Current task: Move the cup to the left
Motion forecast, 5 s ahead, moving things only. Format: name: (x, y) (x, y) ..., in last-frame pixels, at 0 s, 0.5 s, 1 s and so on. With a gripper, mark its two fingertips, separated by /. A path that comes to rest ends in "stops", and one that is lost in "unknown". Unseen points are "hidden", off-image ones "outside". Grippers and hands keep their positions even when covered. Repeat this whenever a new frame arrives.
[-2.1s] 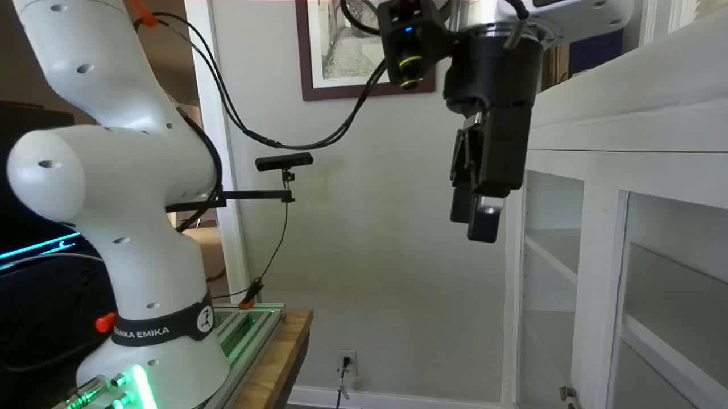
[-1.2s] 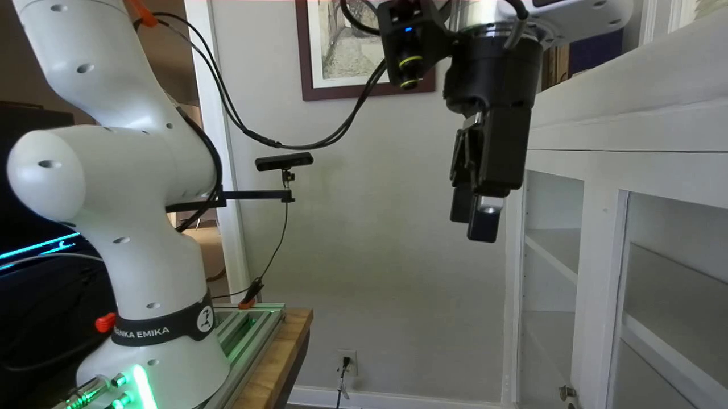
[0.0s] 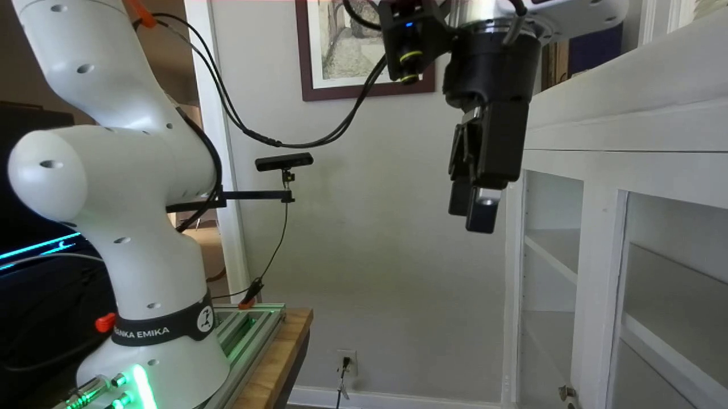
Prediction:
black two-finger gripper: (479, 231)/(457, 214) (480, 197)/(457, 189) (492, 120)/(463, 132) (506, 32)/(473, 68) outside outside outside outside outside outside outside

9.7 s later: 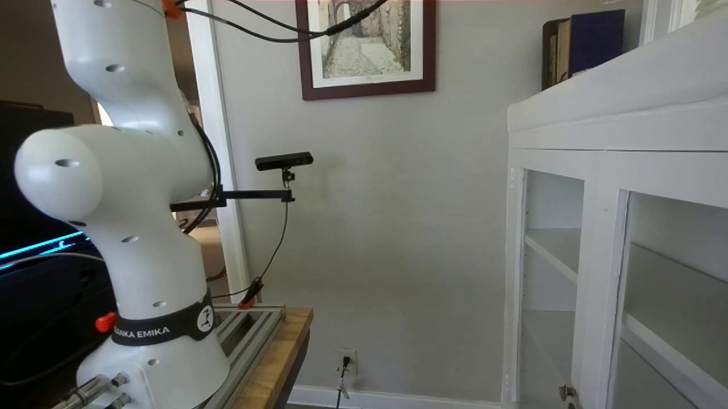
clear plastic cup with green pattern: hidden (581, 14) (568, 24) (580, 22) (601, 17) (625, 13) (637, 16) (638, 19) stops
black two-finger gripper: outside outside (574, 0)/(539, 7) (587, 0)/(551, 7) outside outside outside (645, 0)/(603, 2) (647, 0)/(605, 6) (648, 0)/(606, 9) outside

